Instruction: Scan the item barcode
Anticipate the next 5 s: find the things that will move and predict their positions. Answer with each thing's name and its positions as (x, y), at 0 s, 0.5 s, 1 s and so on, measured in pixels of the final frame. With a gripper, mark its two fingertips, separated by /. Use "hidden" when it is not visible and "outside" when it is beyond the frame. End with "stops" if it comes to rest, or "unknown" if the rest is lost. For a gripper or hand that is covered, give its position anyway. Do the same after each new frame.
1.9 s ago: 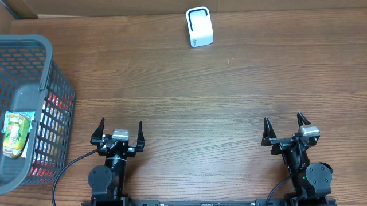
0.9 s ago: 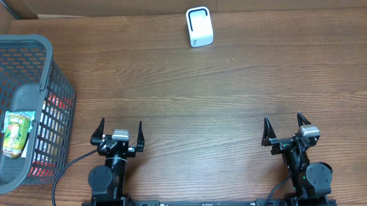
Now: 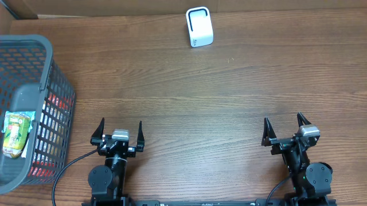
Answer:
robot's left gripper: (105, 120)/(136, 123) (105, 120)/(136, 123) (105, 120)/(136, 123) (105, 120)/(136, 123) (105, 120)/(136, 123) (105, 121)/(136, 122) (106, 122)/(136, 121) (106, 122)/(135, 120) (98, 119)/(130, 117) (91, 116)/(125, 114) (87, 96)/(123, 93)
robot's right gripper: (266, 118)/(297, 114) (266, 118)/(297, 114) (266, 118)/(297, 114) (266, 118)/(297, 114) (266, 118)/(297, 114) (266, 118)/(296, 114) (266, 119)/(296, 114) (263, 122)/(292, 116) (270, 122)/(302, 114) (275, 116)/(309, 108) (272, 106)/(306, 97)

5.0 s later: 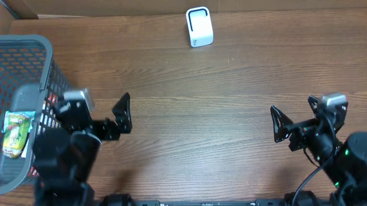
robot's left gripper: (87, 96)/(123, 93) (76, 76)/(117, 72) (58, 80)/(96, 65) outside outside/(4, 105) (21, 141)/(35, 115) (35, 140)/(50, 123) (47, 131)/(47, 131) (31, 121)/(31, 121) (14, 129)/(29, 116) (30, 134)/(43, 123)
robot's right gripper: (272, 106)/(306, 97) (263, 93)/(295, 86) (248, 94)/(275, 91) (249, 95)/(277, 92) (250, 95)/(279, 93) (250, 96)/(279, 93) (251, 96)/(280, 93) (251, 95)/(281, 92) (251, 94)/(281, 92) (251, 94)/(281, 91) (248, 92)/(277, 91)

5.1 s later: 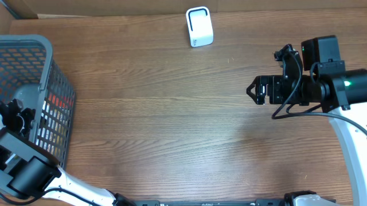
white tube with gold cap: (38, 130) (36, 129) (33, 119) (32, 100) (50, 116) (50, 116) (49, 116) (47, 116) (40, 113) (2, 81) (92, 64)
robot's left gripper: (34, 135)/(46, 124) (40, 131)/(42, 129) (39, 124)/(39, 124) (17, 76)/(17, 76) outside/(2, 64) (1, 114)/(18, 96) (34, 117)/(51, 102) (51, 111)/(57, 107) (48, 107)/(49, 106) outside (105, 53)/(106, 53)

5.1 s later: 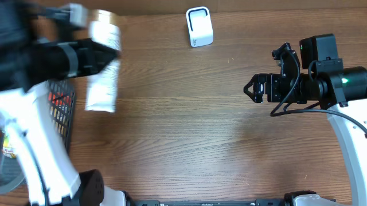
white tube with gold cap: (104, 62) (165, 91) (180, 110) (174, 111) stops
robot's left gripper: (121, 57)/(122, 57) (175, 87)/(176, 87) (176, 104)/(187, 101) (156, 81)/(182, 78) (40, 66)/(77, 50) outside/(20, 93) (21, 131)/(42, 108) (35, 135)/(56, 117) (45, 128)/(58, 116) (49, 117)/(49, 117) (43, 114)/(43, 114)

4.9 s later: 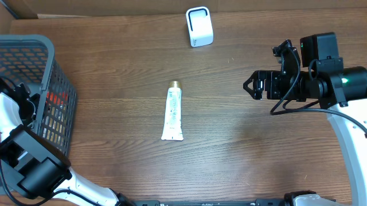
orange spaghetti pack: (53, 131) (53, 131) (53, 131) (50, 124) (30, 100) (10, 73) (85, 72) (152, 80) (157, 108) (153, 112) (153, 112)
grey plastic basket: (32, 112) (32, 112) (32, 111) (34, 109) (36, 105) stops
robot's left gripper: (43, 115)/(43, 115) (37, 122)/(55, 107) (45, 128)/(64, 115) (51, 120)/(52, 119) (18, 88)/(19, 87) outside (68, 37)/(69, 36) (155, 74)/(157, 74) (143, 95)/(162, 90) (121, 56)/(153, 48) (8, 86)/(39, 58)

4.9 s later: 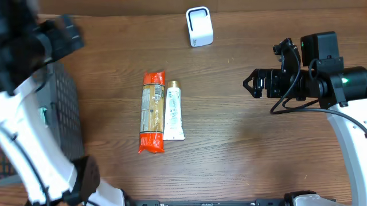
green and yellow pouch: hidden (28, 136) (28, 136) (28, 136) (28, 136) hidden (25, 106) (22, 54) (81, 71) (140, 87) (198, 104)
robot's left gripper: (35, 59)/(69, 36) outside/(4, 109) outside/(18, 100) (6, 137)/(34, 121) (16, 143)/(42, 130) (29, 138)/(29, 138) (25, 107)/(25, 107) (25, 55)/(25, 55) (161, 67)/(161, 67) (196, 106)/(196, 106) (192, 96)/(211, 89)

